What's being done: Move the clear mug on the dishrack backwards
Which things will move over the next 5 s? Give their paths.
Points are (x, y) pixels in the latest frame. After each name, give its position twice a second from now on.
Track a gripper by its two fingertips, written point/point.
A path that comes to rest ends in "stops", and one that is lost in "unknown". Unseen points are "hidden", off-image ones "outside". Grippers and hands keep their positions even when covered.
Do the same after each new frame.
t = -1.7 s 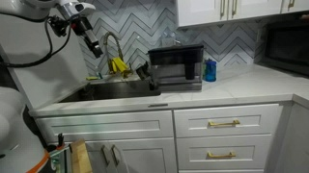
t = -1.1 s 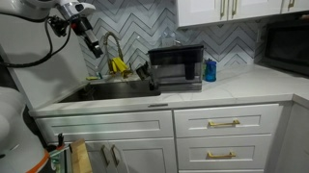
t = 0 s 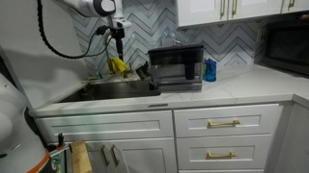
gripper: (122, 59)/(122, 55) (122, 59)/(122, 54) (130, 65)/(130, 60) (136, 68)/(136, 64) (138, 69)/(138, 65) (139, 72)/(138, 69) (142, 73)/(141, 69) (141, 74)/(140, 71) (141, 73)/(140, 71) (140, 69)/(140, 66) (140, 67)/(140, 65)

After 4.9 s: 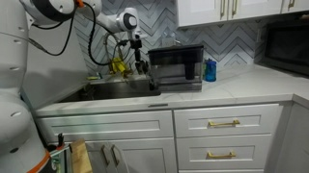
clear glass mug: (141, 68) (141, 70) (142, 72) (143, 73) (142, 72) (141, 69) (139, 65) (138, 62) (139, 64) (141, 67) (143, 70)
gripper: (139, 67)/(140, 64) (140, 70)/(141, 68) (141, 73)/(142, 71) (142, 73)/(142, 71) (141, 73)/(142, 71) (139, 67)/(139, 65) (137, 61)/(137, 60) (136, 61)/(137, 59) (138, 64)/(138, 62) (140, 68)/(140, 66) (142, 71)/(142, 69)

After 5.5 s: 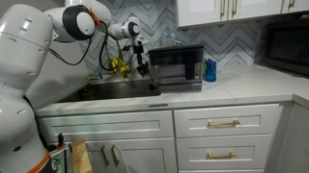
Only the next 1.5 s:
gripper: (141, 69)/(141, 67) (138, 62)/(137, 60) (136, 54)/(130, 54) (127, 48)/(117, 50)

